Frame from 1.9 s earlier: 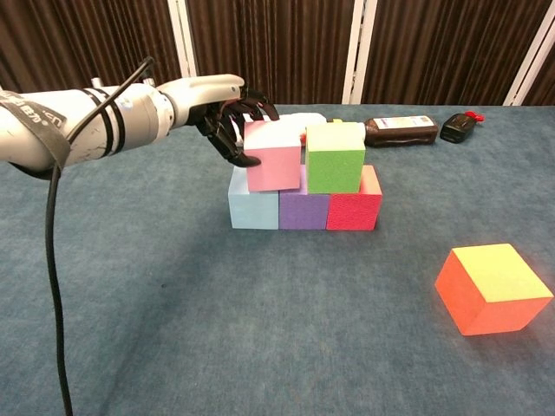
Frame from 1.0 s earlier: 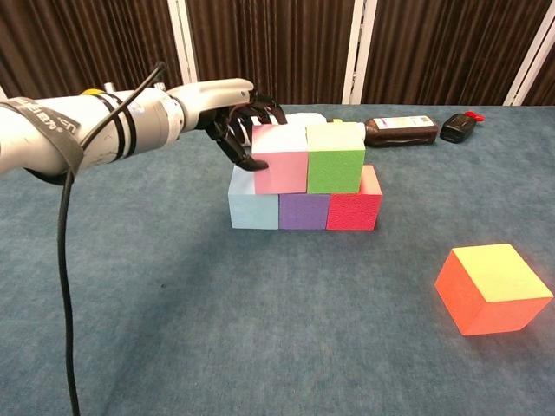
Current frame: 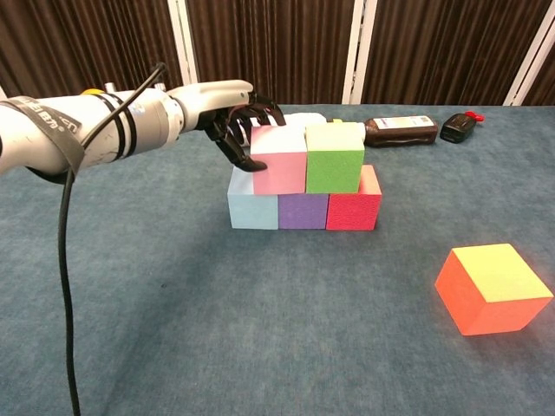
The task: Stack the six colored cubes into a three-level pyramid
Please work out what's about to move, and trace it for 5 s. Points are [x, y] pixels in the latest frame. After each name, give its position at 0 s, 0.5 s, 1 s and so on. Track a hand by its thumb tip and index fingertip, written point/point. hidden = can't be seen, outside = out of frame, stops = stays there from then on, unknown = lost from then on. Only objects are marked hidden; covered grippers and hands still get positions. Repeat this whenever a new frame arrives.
orange cube: [492, 289] [492, 289] [492, 289] [492, 289] [492, 289] [492, 289] [492, 289] [492, 289] [492, 289] [484, 288] [394, 151]
left robot hand: [265, 166]/[284, 125] [265, 166]/[283, 125] [267, 166]/[285, 125] [268, 166]/[288, 121] [268, 168]/[291, 116] [266, 172]/[293, 113] [251, 170]/[279, 110] [162, 141]/[186, 73] [119, 149]/[142, 80] [109, 157]/[132, 88] [96, 168]/[119, 97]
right robot hand: outside outside outside outside outside outside outside [553, 279]/[512, 207] [552, 310]/[489, 233] [507, 314]/[458, 237] [416, 168]/[386, 104]

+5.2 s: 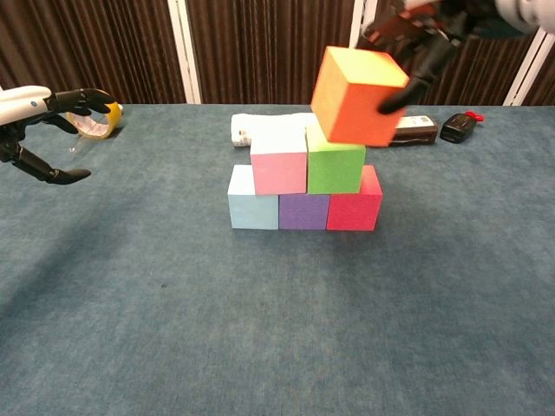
orange cube: [358, 96] [310, 94] [310, 111] [309, 110] [305, 110] [308, 111] [308, 109] [309, 106] [309, 105] [311, 110] [309, 112]
left robot hand: [90, 172]/[114, 101] [86, 182]/[110, 112] [85, 188]/[109, 119] [86, 189]/[110, 120] [85, 190]/[109, 122] [85, 193]/[109, 124] [86, 193]/[111, 125] stops
right robot hand: [380, 110]/[357, 50] [321, 101]/[310, 48] [318, 118]/[307, 66] [317, 119]/[307, 66] [311, 118]/[306, 66] [316, 119]/[309, 67] [315, 117]/[309, 66] [318, 111]/[310, 63] [317, 111]/[312, 63] [318, 118]/[313, 68] [315, 120]/[311, 69]

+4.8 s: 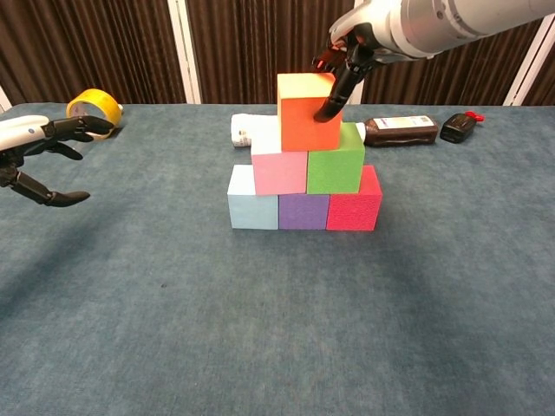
light blue cube: [254, 197] [254, 197] [254, 197] [254, 197] [254, 197] [254, 197] [254, 197] [255, 197] [255, 200] [256, 206] [258, 209]
left robot hand: [88, 195]/[114, 127] [88, 195]/[113, 127] [88, 196]/[113, 128] [89, 196]/[115, 129] [99, 209]/[127, 144] [122, 234]/[153, 176] [165, 258]/[197, 211] [190, 247]/[219, 210] [203, 249]/[232, 214] [207, 253]/[236, 223] [212, 244]/[237, 224]
right robot hand: [316, 120]/[312, 69] [315, 120]/[309, 69] [313, 120]/[308, 71] [316, 126]/[309, 64] [367, 131]/[351, 66] [408, 150]/[387, 88] [400, 186]/[380, 129] [386, 194]/[364, 138] [382, 197]/[359, 141] [383, 193]/[360, 142] [387, 196]/[365, 144]

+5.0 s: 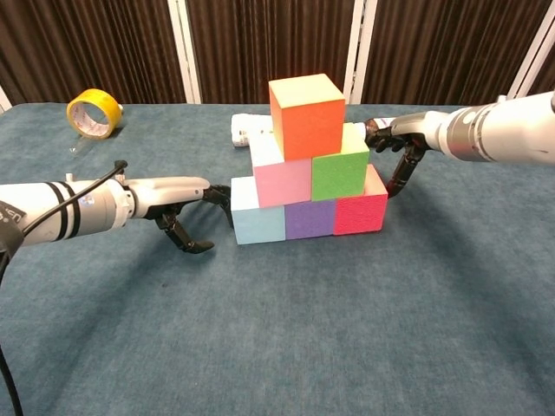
orange cube: [307, 116] [311, 119] [314, 120] [314, 120] [314, 120] [315, 120] [320, 120] stops
green cube: [338, 162] [341, 166] [343, 168] [343, 168] [343, 168] [344, 168] [348, 167] stops
left robot hand: [212, 244]/[237, 224] [201, 237]/[230, 202] [179, 232]/[215, 185] [167, 246]/[206, 196] [191, 263]/[223, 222] [219, 250]/[234, 223] [226, 251]/[239, 225] [216, 246]/[232, 220] [215, 229]/[235, 203] [225, 211]/[246, 184] [236, 210]/[255, 184]
right robot hand: [387, 196]/[365, 144] [391, 201]/[367, 143] [404, 184]/[380, 120] [422, 162]/[399, 95] [421, 182]/[397, 116] [406, 198]/[383, 133] [397, 205]/[372, 141] [404, 202]/[378, 137] [397, 186]/[373, 121] [380, 169]/[359, 104] [378, 171]/[357, 106]

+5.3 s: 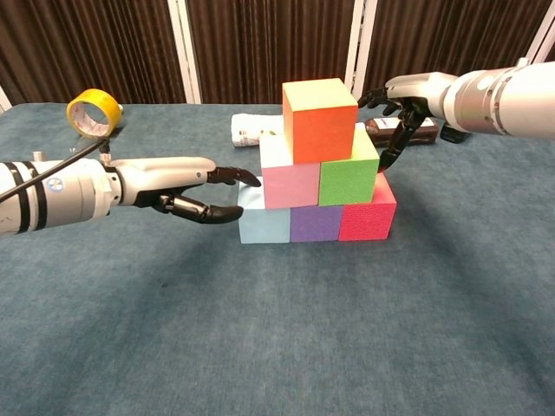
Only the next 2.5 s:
left robot hand: [242, 211]/[260, 185] [252, 209]/[266, 184] [250, 211]/[266, 185] [241, 211]/[259, 184] [191, 194]/[212, 155] outside
right robot hand: [377, 172]/[356, 107] [381, 169]/[358, 107] [381, 169]/[358, 108] [387, 167]/[369, 103] [441, 150]/[420, 74] outside

